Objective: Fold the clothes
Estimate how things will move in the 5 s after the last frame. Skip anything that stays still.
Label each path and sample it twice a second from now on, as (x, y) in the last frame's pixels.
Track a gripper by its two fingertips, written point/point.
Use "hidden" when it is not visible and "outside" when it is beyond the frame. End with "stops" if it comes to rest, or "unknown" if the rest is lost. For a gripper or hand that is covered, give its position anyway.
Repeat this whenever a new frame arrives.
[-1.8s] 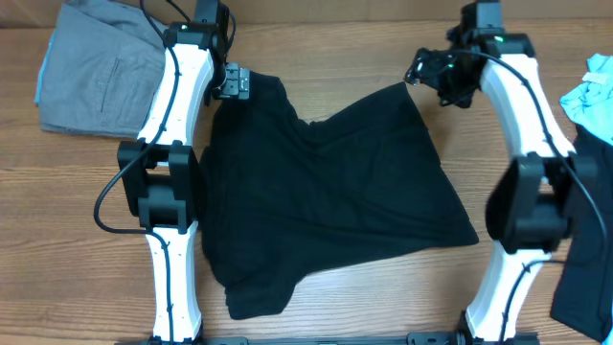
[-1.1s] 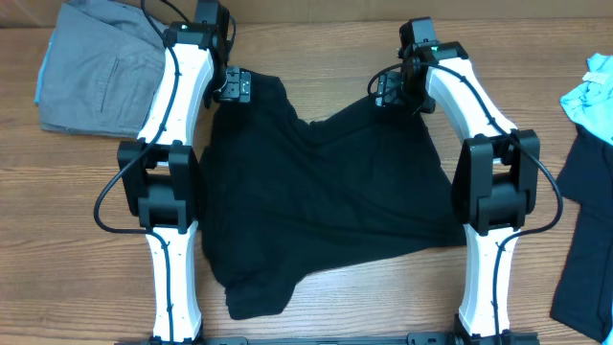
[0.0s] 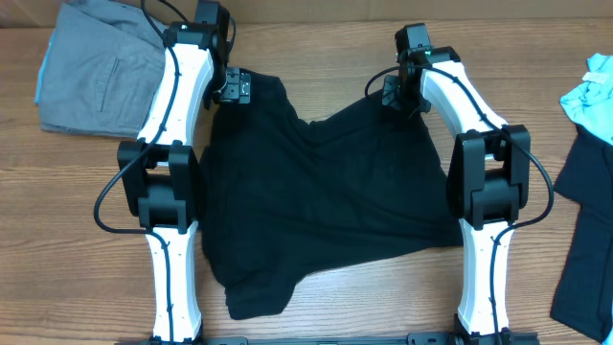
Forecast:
black t-shirt: (318, 192) (318, 192) (318, 192) (318, 192) (318, 192) (318, 192) (318, 192) (318, 192) (326, 181) (334, 172) (335, 171)
robot's left gripper: (197, 101)/(240, 101) (197, 100)/(240, 100) (197, 100)/(240, 100) (197, 100)/(240, 100) (197, 100)/(240, 99) (197, 97)/(240, 97) (200, 98)/(242, 98) (200, 99)/(242, 98) (200, 96)/(243, 95) (201, 91)/(243, 90) (229, 103)/(270, 105)
robot's right gripper: (394, 104)/(403, 106) (399, 89)/(405, 90) (395, 101)/(408, 103) (397, 102)/(399, 103) (399, 93)/(399, 93) (408, 88)/(424, 93) (384, 104)/(398, 108) (393, 103)/(393, 103) (415, 61)/(415, 61) (448, 53)/(450, 54) (461, 87)/(491, 100)

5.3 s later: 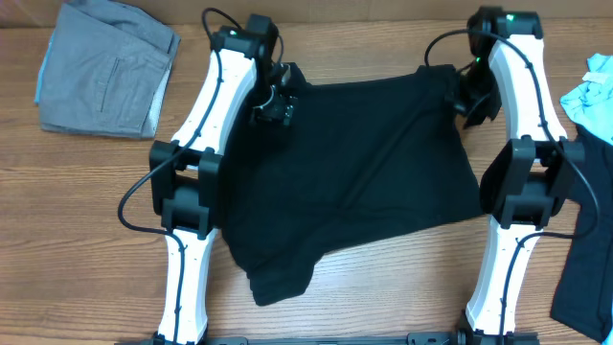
black t-shirt: (335, 171) (335, 171) (330, 171) (324, 173) (321, 178) (321, 178) (321, 178) (321, 178) (324, 176) (337, 172) (337, 172)
robot's left gripper: (255, 122)/(288, 126) (261, 140)/(269, 141) (244, 126)/(244, 126) (209, 122)/(210, 122) (191, 98)/(207, 95) (270, 151)/(270, 151) (284, 219)/(284, 219) (259, 238)/(259, 238) (260, 274)/(260, 274) (251, 275)/(251, 275) (249, 227)/(281, 226)
robot's right gripper: (453, 126)/(463, 130) (447, 167)/(447, 167) (444, 188)/(444, 188) (447, 218)/(447, 218) (444, 175)/(477, 193) (431, 96)/(444, 103) (421, 90)/(432, 95) (400, 108)/(408, 110) (419, 97)/(426, 99) (435, 95)/(453, 101) (472, 36)/(521, 61)

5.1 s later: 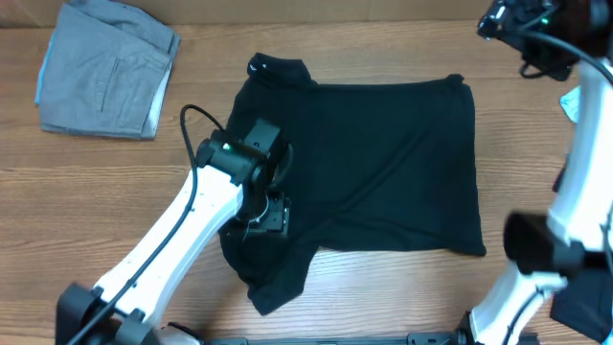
black t-shirt: (337, 172) (337, 172) (337, 172) (337, 172) (337, 172) (337, 170) (337, 160) (338, 147) stops
robot's left gripper: (243, 231)/(279, 231) (242, 278)/(286, 276) (245, 306)/(285, 299) (261, 306)/(269, 305) (265, 306)/(266, 305) (248, 309)/(249, 309) (253, 246)/(253, 246) (251, 164)/(253, 164) (249, 154)/(255, 153) (202, 148)/(234, 145) (154, 215)/(196, 188)
robot's right gripper: (483, 30)/(534, 58) (445, 197)/(491, 224) (434, 210)/(472, 244) (446, 230)/(478, 269) (459, 236)/(474, 257) (465, 253)/(465, 253) (478, 207)/(478, 207) (476, 167)/(476, 167) (470, 147)/(471, 149) (450, 126)/(472, 152) (316, 148)/(346, 149)

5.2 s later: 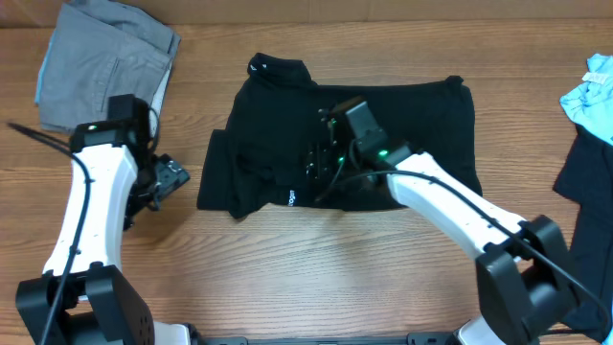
black t-shirt: (338, 145) (338, 145) (339, 144) (339, 144) (340, 144) (340, 144) (340, 145) (339, 147) (339, 148) (337, 149) (325, 158)
robot's left gripper: (134, 223)/(173, 190) (126, 231)/(164, 196) (126, 231)/(164, 196) (126, 232)/(164, 197) (204, 196)/(242, 185) (259, 193)/(274, 191) (225, 206)/(241, 202) (186, 231)/(203, 226) (249, 183)/(250, 183) (240, 189)/(240, 189) (200, 220)/(200, 220)
robot's right gripper: (301, 162)/(329, 159) (269, 179)/(290, 167) (280, 174)/(281, 173) (318, 124)/(320, 124) (346, 115)/(389, 119) (456, 164)/(456, 164) (439, 192)/(439, 192) (459, 202)/(459, 202) (459, 193)/(459, 193) stops

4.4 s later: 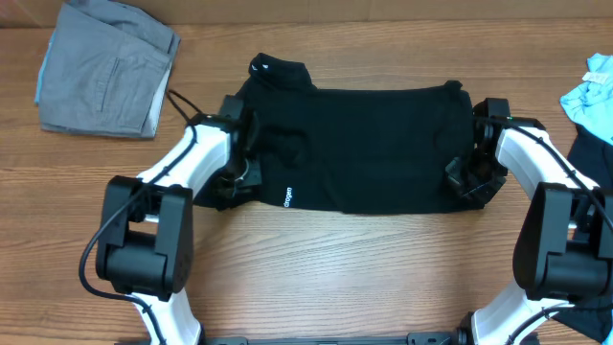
black t-shirt: (339, 148) (327, 157) (322, 161) stops
robot's left gripper: (246, 190)/(246, 190) (211, 207)/(211, 207) (183, 227)/(183, 227) (245, 194)/(280, 179) (267, 178)/(277, 172) (268, 146)/(272, 144) (242, 122)/(282, 106) (235, 56)/(275, 43) (231, 82)/(263, 64) (246, 79)/(249, 77) (244, 84)/(244, 84)
robot's right gripper: (458, 193)/(458, 193) (458, 198)/(458, 198) (468, 183)/(468, 183) (426, 141)/(459, 164) (431, 145)/(465, 166) (432, 145)/(466, 166) (432, 117)/(464, 137) (421, 102)/(452, 124) (400, 124)/(433, 143) (396, 124)/(432, 141) (421, 52)/(458, 70)

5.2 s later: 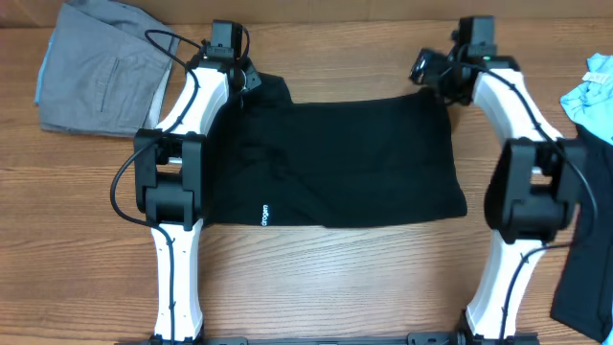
black t-shirt: (322, 160) (322, 161) (321, 161) (320, 168) (319, 181) stops
robot's left gripper: (244, 85)/(244, 85) (244, 87)/(244, 87) (239, 94)/(239, 94) (216, 105)/(216, 105) (211, 143)/(211, 143) (208, 170)/(209, 170) (184, 173)/(230, 168) (219, 162)/(244, 158) (220, 203)/(237, 200) (211, 177)/(233, 172) (237, 166)/(259, 155)
robot's right gripper: (413, 73)/(448, 89) (419, 95)/(434, 99) (440, 102)/(440, 102) (449, 116)/(449, 116) (449, 144)/(449, 144) (449, 163)/(450, 163) (426, 164)/(472, 178) stops

